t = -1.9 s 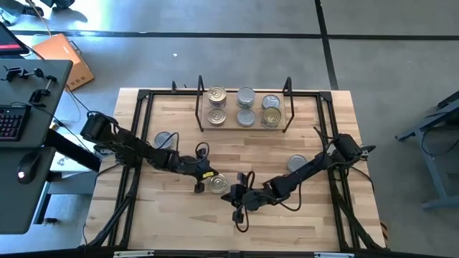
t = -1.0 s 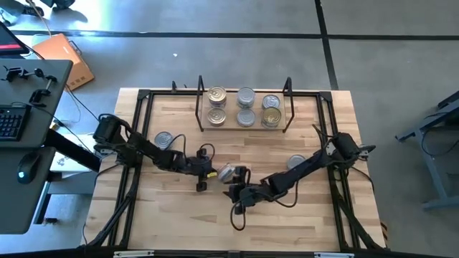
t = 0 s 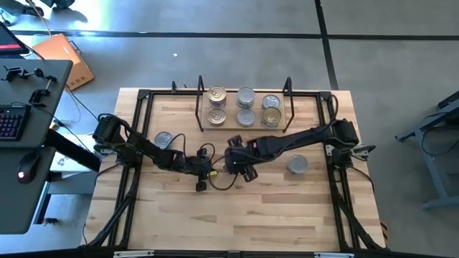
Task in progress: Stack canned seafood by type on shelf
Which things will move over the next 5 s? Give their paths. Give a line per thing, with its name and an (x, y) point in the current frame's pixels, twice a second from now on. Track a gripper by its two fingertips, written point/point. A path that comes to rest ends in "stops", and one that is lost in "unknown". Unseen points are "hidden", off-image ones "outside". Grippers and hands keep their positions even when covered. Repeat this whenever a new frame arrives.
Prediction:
gold-lidded can with pink and blue label: (230, 167) hidden hidden hidden hidden hidden (227, 183) (226, 184) (227, 178) (222, 176) (221, 177)
robot's left gripper: (217, 174)/(217, 174) (217, 174)/(217, 174) (217, 174)/(217, 174) (217, 174)/(217, 174) (217, 174)/(217, 174) (213, 181)/(213, 181) (210, 181)/(210, 182) (215, 181)/(212, 194) (221, 170)/(221, 186) (222, 166)/(222, 182) (221, 175)/(221, 185)
robot's right gripper: (237, 165)/(232, 154) (239, 169)/(233, 155) (240, 170)/(236, 155) (234, 166)/(242, 152) (235, 169)/(240, 156) (238, 170)/(239, 162) (228, 188)/(229, 180) (229, 191)/(229, 180) (231, 183)/(232, 173) (226, 181)/(227, 170) (223, 182)/(224, 171)

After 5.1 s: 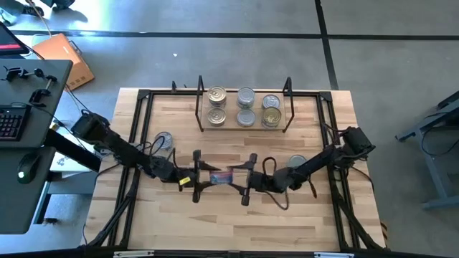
gold-lidded can with pink and blue label: (221, 177) (214, 164) (211, 163) (215, 161) (216, 146) (216, 128) (216, 114) stops
robot's left gripper: (221, 172)/(221, 182) (211, 157)/(211, 166) (211, 157)/(211, 165) (209, 155)/(209, 166) (192, 154)/(194, 167) (192, 154)/(194, 167) (192, 154)/(194, 167) (192, 154)/(194, 167) (189, 153)/(192, 166) (179, 150)/(184, 160) (187, 156)/(190, 166)
robot's right gripper: (224, 180)/(226, 167) (224, 170)/(227, 155) (213, 170)/(212, 155) (214, 166)/(213, 157) (216, 136)/(218, 128) (216, 117)/(216, 111) (216, 120)/(217, 108) (215, 124)/(215, 111) (211, 146)/(211, 132) (222, 187)/(222, 173) (231, 190)/(235, 176)

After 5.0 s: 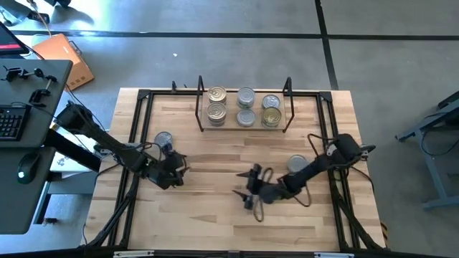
plain silver can: (298, 164) (298, 164) (295, 165) (272, 166) (232, 172) (204, 180) (204, 180) (206, 177) stops
robot's left gripper: (187, 156)/(190, 166) (197, 164)/(198, 174) (197, 164)/(198, 174) (198, 164)/(199, 175) (200, 166)/(200, 177) (201, 166)/(201, 177) (202, 167)/(202, 173) (205, 168)/(205, 170) stops
robot's right gripper: (231, 190)/(235, 176) (264, 178)/(269, 169) (294, 169)/(294, 169) (273, 172)/(273, 172) (230, 178)/(230, 178) (204, 189)/(204, 189) (209, 190)/(209, 190) (210, 187)/(209, 180) (214, 187)/(211, 176) stops

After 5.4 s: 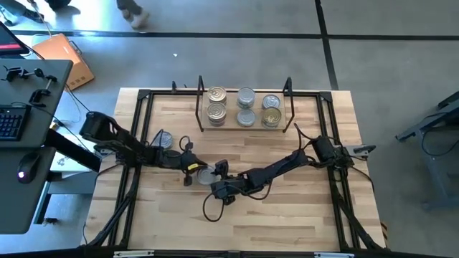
plain silver can: (207, 175) (206, 176) (205, 173) (205, 171) (205, 170) (216, 156) (234, 133) (245, 119) stops
robot's right gripper: (214, 186)/(212, 173) (214, 186)/(212, 173) (214, 185)/(212, 172) (211, 182)/(207, 171) (210, 178)/(206, 168) (212, 174)/(212, 169) (245, 145)/(246, 140) (243, 121)/(244, 116) (244, 123)/(246, 116) (245, 127)/(248, 116) (246, 129)/(249, 121)

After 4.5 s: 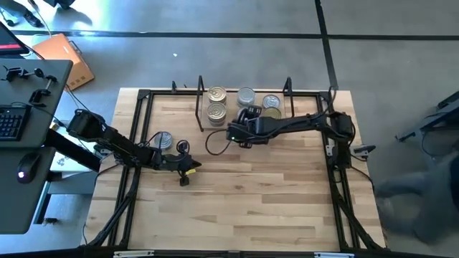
silver pull-tab can with blue label: (164, 140) (164, 140) (164, 140) hidden hidden (186, 153) (203, 175) (212, 184) (215, 182) (219, 181) (220, 180)
robot's left gripper: (201, 165)/(201, 165) (201, 165)/(201, 165) (201, 165)/(201, 165) (186, 159)/(186, 159) (165, 137)/(165, 137) (186, 152)/(186, 152) (204, 172)/(204, 172) (211, 188)/(211, 188) (195, 193)/(195, 193) (208, 180)/(208, 180) (206, 172)/(206, 172)
robot's right gripper: (245, 127)/(248, 116) (246, 129)/(249, 121) (246, 126)/(248, 121) (229, 155)/(231, 151) (228, 167)/(230, 163) (228, 170)/(230, 165) (227, 171)/(228, 167) (225, 174)/(226, 169) (216, 171)/(218, 167) (225, 176)/(226, 172) (235, 187)/(236, 185)

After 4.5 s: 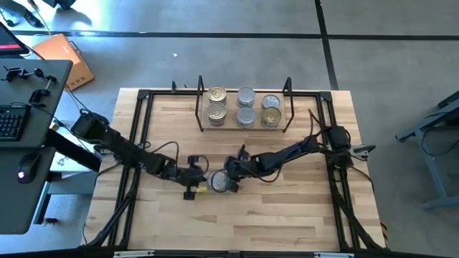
silver pull-tab can with blue label: (219, 181) (220, 180) (221, 179) (222, 178) (222, 179) (222, 179) (222, 179) (223, 177) (222, 176) (221, 176) (227, 166)
robot's left gripper: (208, 180)/(208, 180) (206, 172)/(206, 172) (215, 170)/(215, 170) (215, 166)/(215, 166) (217, 169)/(217, 169) (216, 168)/(216, 168) (215, 166)/(215, 166) (218, 171)/(218, 171) stops
robot's right gripper: (225, 176)/(226, 172) (235, 187)/(236, 185) (231, 187)/(232, 184) (228, 196)/(228, 186) (227, 197)/(228, 186) (228, 197)/(228, 187) (229, 195)/(229, 184) (228, 195)/(227, 184) (228, 190)/(227, 180) (225, 184)/(223, 175) (222, 182)/(222, 176)

